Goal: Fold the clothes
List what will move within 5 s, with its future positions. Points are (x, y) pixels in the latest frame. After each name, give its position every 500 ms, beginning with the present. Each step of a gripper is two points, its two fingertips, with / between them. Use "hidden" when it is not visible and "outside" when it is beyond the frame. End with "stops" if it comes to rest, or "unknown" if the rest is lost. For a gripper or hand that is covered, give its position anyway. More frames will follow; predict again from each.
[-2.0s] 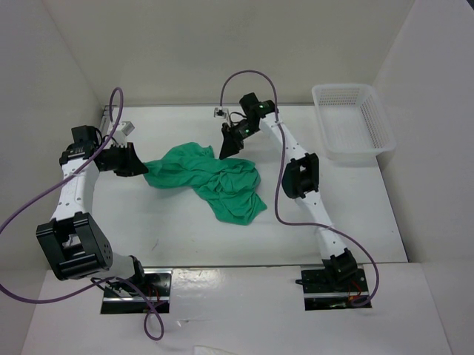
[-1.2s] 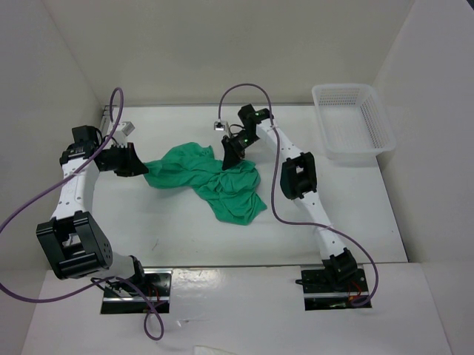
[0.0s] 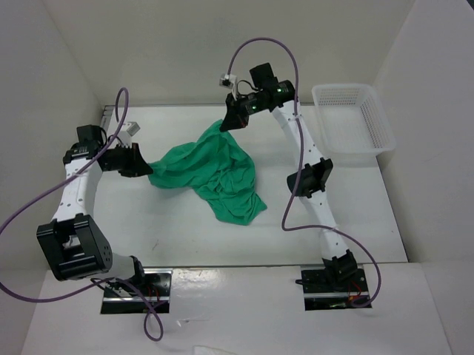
green tank top: (213, 173) (213, 164) (212, 149) (226, 150) (240, 162) (242, 163) (243, 164) (243, 163) (243, 163) (244, 162) (238, 139)
robot's left gripper: (153, 170)/(153, 170) (146, 145)/(146, 145) (123, 125)/(123, 125) (122, 108)/(122, 108) (161, 118)/(165, 123) (206, 174)/(211, 177) (220, 191)/(224, 193) (234, 185)/(239, 188) (239, 189)/(243, 190) (241, 168)/(241, 168) (198, 83)/(198, 83)
robot's right gripper: (220, 130)/(220, 130) (234, 115)/(235, 114) (261, 93)/(262, 93) (280, 78)/(281, 77) (263, 83)/(264, 83) (257, 91)/(257, 91) (265, 87)/(265, 86) (267, 86)/(268, 86) (268, 85)/(268, 85) (272, 85)/(273, 85) (281, 71)/(281, 71)

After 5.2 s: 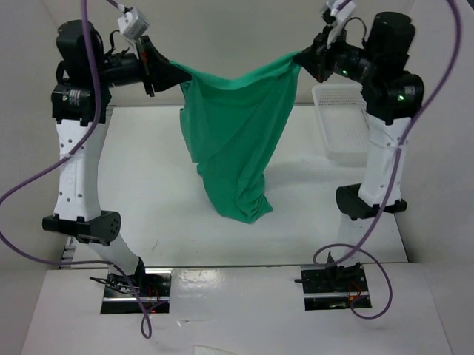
green tank top: (236, 132) (233, 128) (230, 130) (227, 136) (230, 112) (239, 111) (243, 145) (238, 165) (230, 177) (225, 182) (228, 182)
robot's left gripper: (192, 75)/(192, 75) (147, 71)/(147, 71) (123, 79)/(123, 79) (156, 45)/(156, 45) (140, 50)/(140, 50) (124, 94)/(124, 94) (133, 79)/(133, 79) (165, 95)/(165, 95) (163, 113)/(163, 113) (132, 117)/(149, 120) (104, 138)/(125, 137)
robot's right gripper: (293, 58)/(294, 57) (344, 35)/(345, 34) (362, 18)/(363, 17) (314, 14)/(315, 13) (328, 15)/(329, 14) (379, 34)/(380, 33) (355, 14)/(356, 13) (290, 44)/(290, 43) (259, 83)/(260, 83) (242, 100)/(258, 93) (209, 134)/(220, 122)

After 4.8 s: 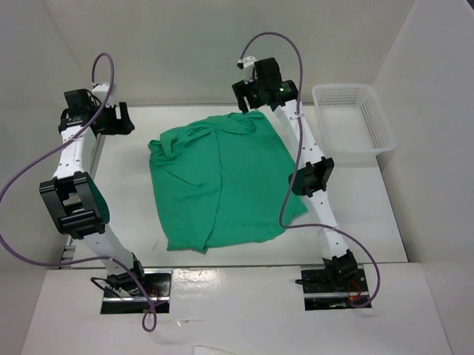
green tank top: (228, 182) (228, 182) (228, 182) (228, 182) (228, 182) (228, 182) (237, 172) stops
robot's left gripper: (115, 125)/(134, 126) (72, 151)/(99, 148) (88, 176)/(112, 171) (91, 180)/(113, 175) (91, 180)/(114, 176) (92, 181)/(114, 176) (92, 181)/(114, 177) (108, 179)/(129, 179) (116, 178)/(137, 179) (166, 168)/(181, 172) (182, 160)/(193, 159)
robot's right gripper: (238, 109)/(253, 100) (190, 192)/(196, 179) (204, 229)/(208, 213) (201, 245)/(203, 229) (204, 255)/(205, 239) (204, 244)/(204, 244) (238, 208)/(238, 208) (283, 195)/(288, 181) (246, 210)/(248, 194) (260, 206)/(267, 192) (262, 204)/(270, 191)

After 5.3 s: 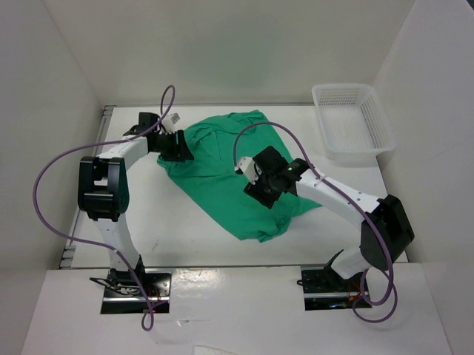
green tank top: (240, 174) (240, 174) (240, 174) (240, 174) (239, 174) (236, 174) (231, 174) (222, 175) (212, 175) (207, 175) (208, 174)
robot's left gripper: (185, 159)/(194, 158) (184, 162)/(189, 161) (185, 159)/(190, 158) (187, 162)/(189, 162) (182, 154)/(182, 154) (140, 129)/(140, 129) (121, 137)/(121, 137) (109, 143)/(109, 143) (87, 154)/(87, 154) (91, 165)/(91, 165) (94, 167)/(94, 167)
robot's right gripper: (262, 204)/(270, 190) (262, 203)/(270, 190) (263, 204)/(270, 191) (263, 204)/(270, 191) (262, 204)/(270, 192) (261, 206)/(267, 194) (247, 234)/(249, 221) (249, 241)/(250, 230) (252, 237)/(253, 233) (250, 216)/(250, 216) (254, 182)/(262, 169)

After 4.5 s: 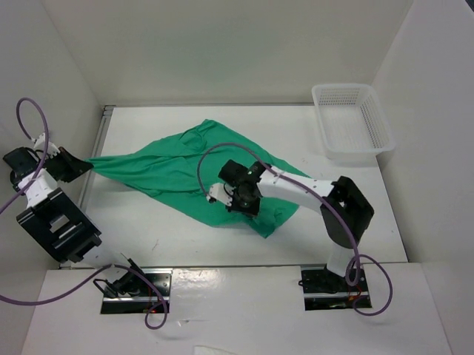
robot's right gripper: (250, 216)/(250, 216) (254, 183)/(262, 169) (251, 194)/(256, 184) (240, 191)/(245, 183) (243, 190)/(247, 183) (250, 184)/(252, 181) (248, 187)/(252, 181) (248, 187)/(252, 181) (251, 180)/(251, 180) (258, 142)/(258, 142) (257, 192)/(257, 192)

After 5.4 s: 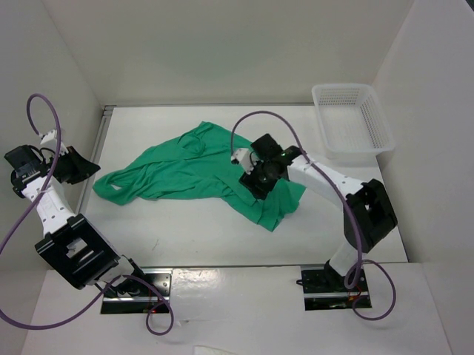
green tank top: (207, 173) (207, 173) (207, 174) (207, 174) (208, 174) (211, 172) (219, 168) stops
robot's left gripper: (98, 166)/(99, 166) (99, 169)/(102, 168) (91, 176)/(110, 170) (90, 177)/(110, 170) (88, 176)/(109, 170) (90, 175)/(112, 169) (90, 174)/(112, 169) (92, 173)/(114, 168) stops
robot's right gripper: (256, 197)/(263, 185) (269, 198)/(275, 198) (263, 204)/(265, 206) (259, 202)/(262, 203) (257, 209)/(263, 206) (275, 201)/(275, 201) (297, 172)/(303, 166) (286, 161)/(295, 154) (291, 175)/(298, 173) (288, 180)/(295, 179) (290, 178)/(296, 178)

